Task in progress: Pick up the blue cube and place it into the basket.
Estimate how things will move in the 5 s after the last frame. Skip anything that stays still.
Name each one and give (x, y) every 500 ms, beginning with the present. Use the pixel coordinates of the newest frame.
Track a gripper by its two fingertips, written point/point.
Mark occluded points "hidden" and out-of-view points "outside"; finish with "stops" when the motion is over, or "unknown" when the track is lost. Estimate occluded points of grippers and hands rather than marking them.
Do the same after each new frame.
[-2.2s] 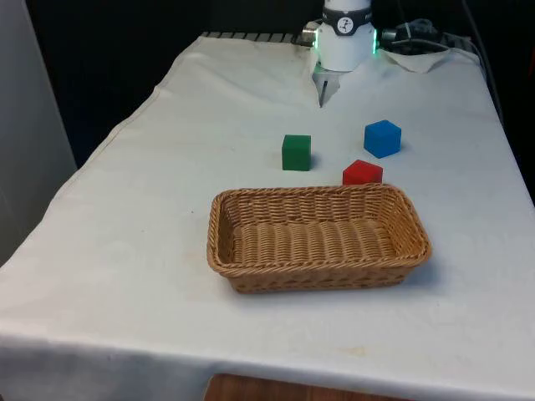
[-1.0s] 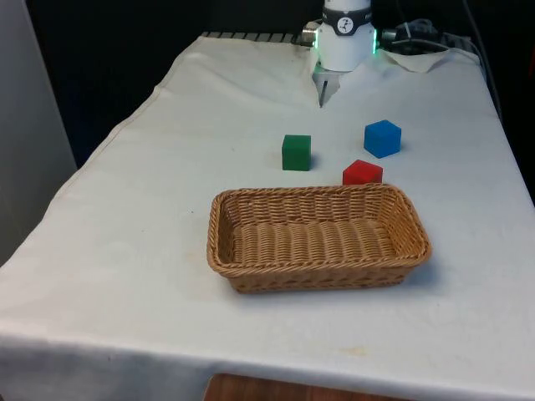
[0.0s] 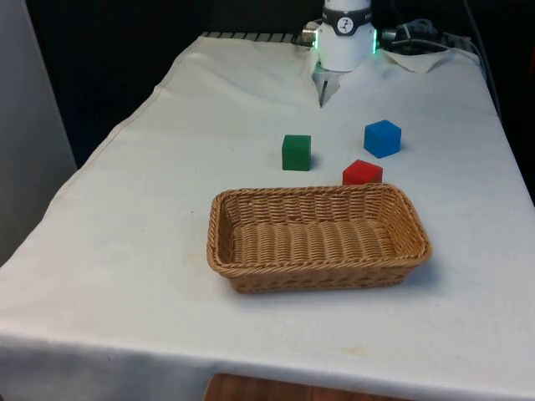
black two-finger gripper: outside (339, 12)/(395, 16) (349, 20)/(406, 25) (363, 38)/(417, 45) (368, 58)/(419, 66) (368, 78)/(415, 88) (369, 98)/(412, 109) (369, 113)/(409, 126) (368, 124)/(407, 137) (363, 132)/(400, 146) (360, 139)/(391, 153)

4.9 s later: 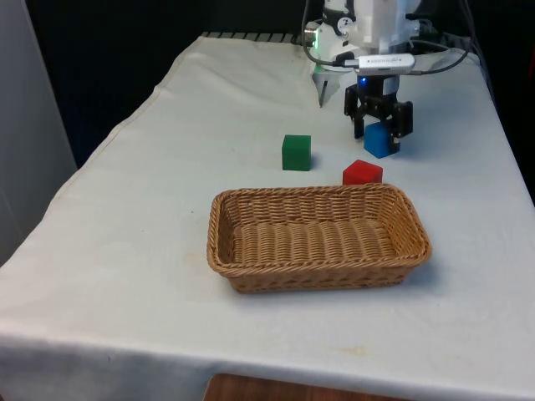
blue cube: (383, 139) (379, 135) (381, 122) (383, 100) (378, 92) (373, 86) (371, 79) (368, 73) (366, 82) (356, 99) (346, 115)
black two-finger gripper: (358, 138)/(393, 152) (365, 139)/(386, 152) (367, 126)/(389, 138) (368, 106)/(391, 118) (362, 98)/(388, 110) (357, 94)/(384, 104) (355, 89)/(383, 98) (352, 84)/(382, 92) (348, 95)/(381, 101) (338, 113)/(372, 119) (327, 131)/(364, 136)

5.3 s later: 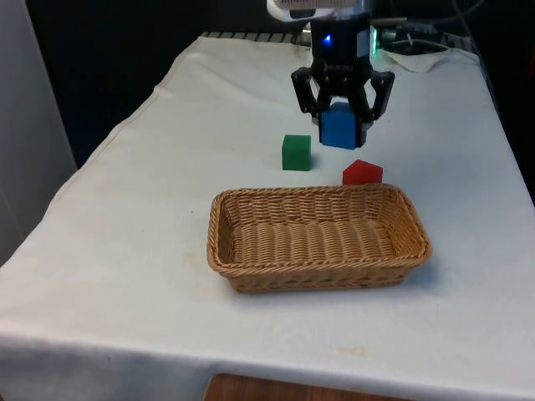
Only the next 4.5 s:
blue cube: (340, 125) (339, 147) (329, 180) (322, 199) (315, 218) (311, 229) stops
black two-finger gripper: (321, 142)/(359, 147) (318, 165)/(358, 170) (308, 198)/(349, 203) (302, 216)/(342, 221) (296, 233)/(335, 239) (290, 243)/(333, 249) (281, 234)/(343, 241) (280, 217)/(344, 224) (279, 190)/(348, 194) (281, 148)/(352, 149)

